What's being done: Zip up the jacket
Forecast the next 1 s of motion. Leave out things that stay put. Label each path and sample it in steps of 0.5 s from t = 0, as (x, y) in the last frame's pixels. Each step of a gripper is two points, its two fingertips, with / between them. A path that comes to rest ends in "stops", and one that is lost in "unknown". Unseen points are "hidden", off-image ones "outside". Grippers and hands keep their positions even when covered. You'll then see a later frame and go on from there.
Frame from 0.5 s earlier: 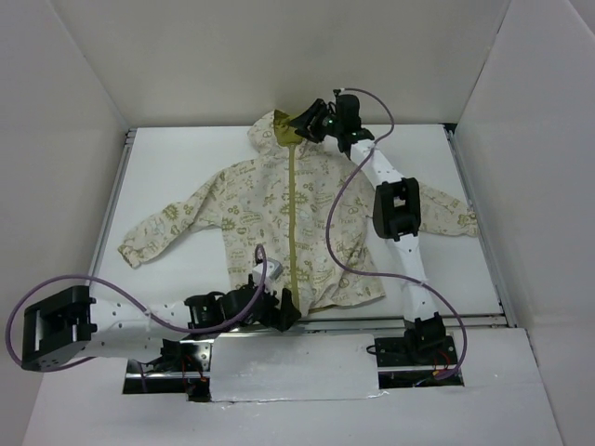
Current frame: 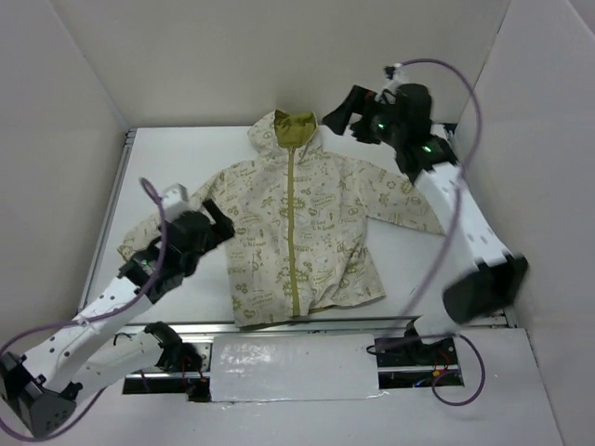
robot's left gripper: (199, 233)/(227, 219) (104, 229)/(135, 203) (90, 255)/(124, 230)
robot's right gripper: (326, 119)/(351, 125) (410, 210)/(442, 214) (434, 238)/(467, 244)

